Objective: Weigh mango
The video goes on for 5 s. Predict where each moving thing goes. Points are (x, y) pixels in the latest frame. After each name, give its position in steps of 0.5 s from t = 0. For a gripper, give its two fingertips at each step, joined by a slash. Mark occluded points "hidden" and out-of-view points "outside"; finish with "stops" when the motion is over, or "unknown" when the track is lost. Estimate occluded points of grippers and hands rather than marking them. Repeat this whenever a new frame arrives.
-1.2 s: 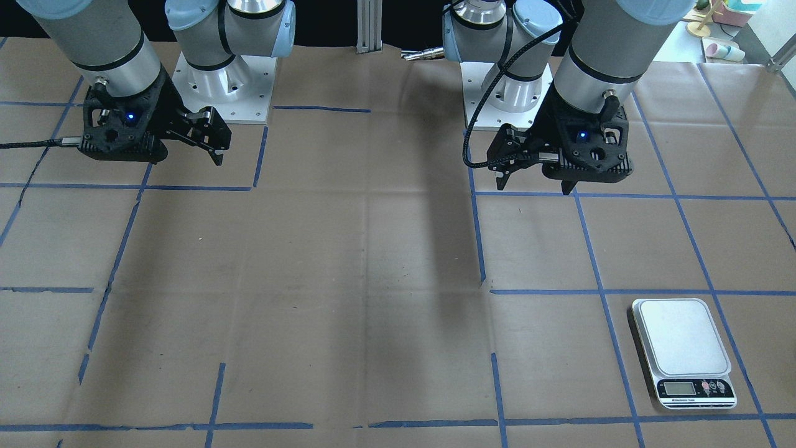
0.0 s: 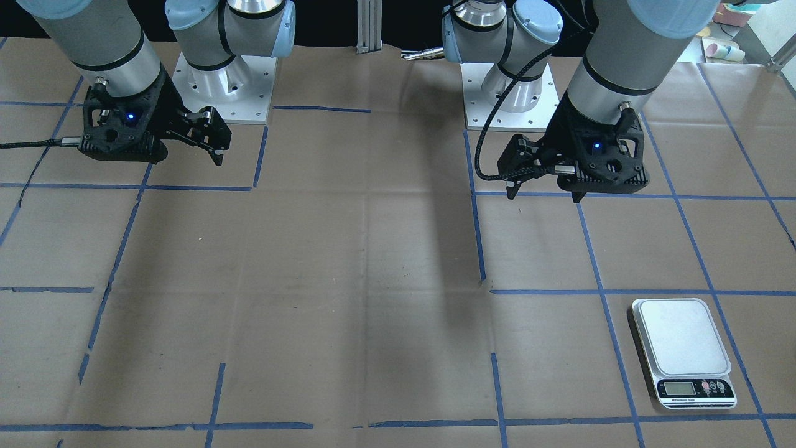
robot's left gripper: (572, 199)/(513, 195) (646, 221)/(588, 218) (755, 257)/(700, 251) outside outside outside outside outside outside outside (787, 342)/(757, 340)

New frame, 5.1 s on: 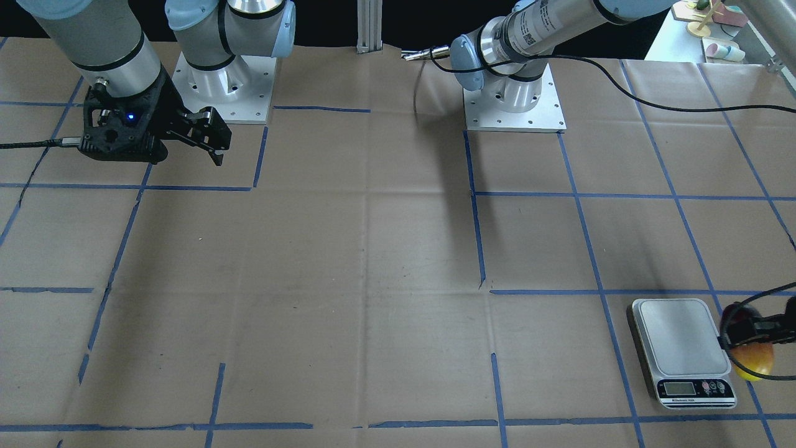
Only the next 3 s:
red and yellow mango: (748, 342) (727, 341) (707, 340) (694, 340) stops
robot's left gripper: (755, 343)/(725, 343) (706, 342)/(677, 344) (714, 341)/(675, 344) (750, 320)/(702, 327) (671, 251)/(619, 259) (574, 208)/(517, 211) (558, 190)/(500, 190)

